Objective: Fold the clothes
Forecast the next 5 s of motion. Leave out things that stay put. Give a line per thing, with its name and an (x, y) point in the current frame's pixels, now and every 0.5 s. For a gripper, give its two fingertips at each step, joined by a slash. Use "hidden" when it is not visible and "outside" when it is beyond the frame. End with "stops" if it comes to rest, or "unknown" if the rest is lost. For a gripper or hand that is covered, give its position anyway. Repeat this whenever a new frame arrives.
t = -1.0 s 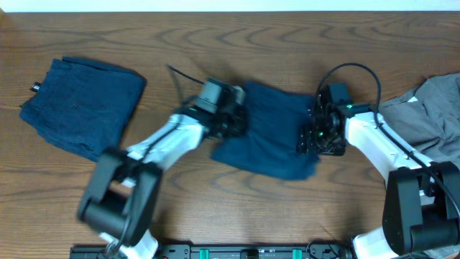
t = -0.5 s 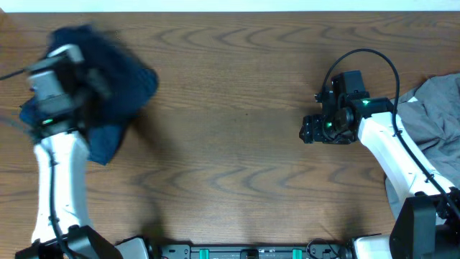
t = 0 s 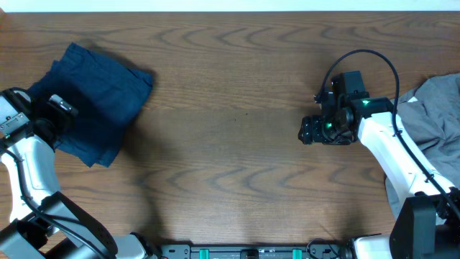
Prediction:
robot's left gripper: (45, 134)/(68, 107) (69, 103)/(95, 78) (155, 146)/(188, 137) (117, 157)/(158, 154) (92, 193)/(139, 193) (104, 208)/(147, 207) stops
robot's right gripper: (300, 136)/(323, 137) (298, 125)/(325, 126) (329, 139)/(360, 152) (345, 134)/(381, 143) (358, 168)/(402, 174) (349, 185)/(389, 192) (340, 170)/(381, 168) (322, 154)/(361, 145) (323, 149)/(363, 141) stops

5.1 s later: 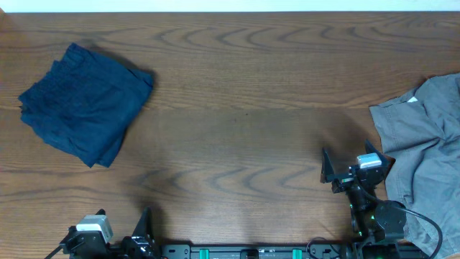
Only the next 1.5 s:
robot's left gripper: (105, 210)/(148, 208) (99, 192)/(141, 184) (114, 153)/(150, 145) (116, 151)/(152, 143)

